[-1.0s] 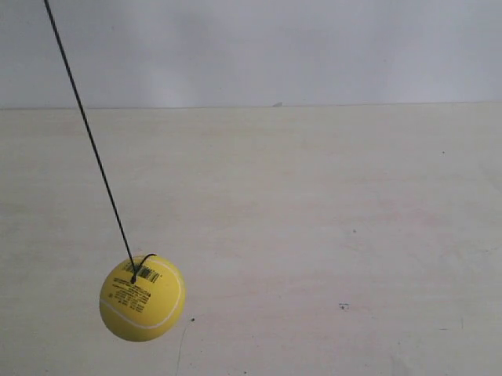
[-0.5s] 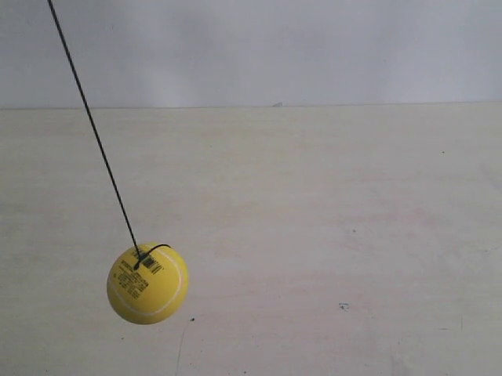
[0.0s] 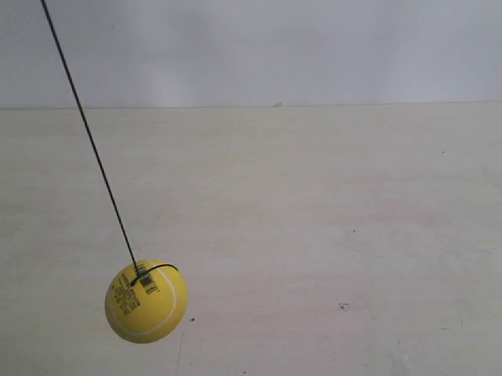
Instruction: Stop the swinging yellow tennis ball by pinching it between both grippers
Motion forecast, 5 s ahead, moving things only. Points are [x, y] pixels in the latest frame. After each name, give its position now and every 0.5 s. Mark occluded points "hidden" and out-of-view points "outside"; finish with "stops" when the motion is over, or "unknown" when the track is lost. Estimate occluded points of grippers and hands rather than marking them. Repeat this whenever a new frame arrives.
yellow tennis ball: [146, 302] [148, 288] [146, 287] [142, 296] [135, 309] [136, 306] [141, 316] [138, 309] [139, 294] [126, 315] [143, 305]

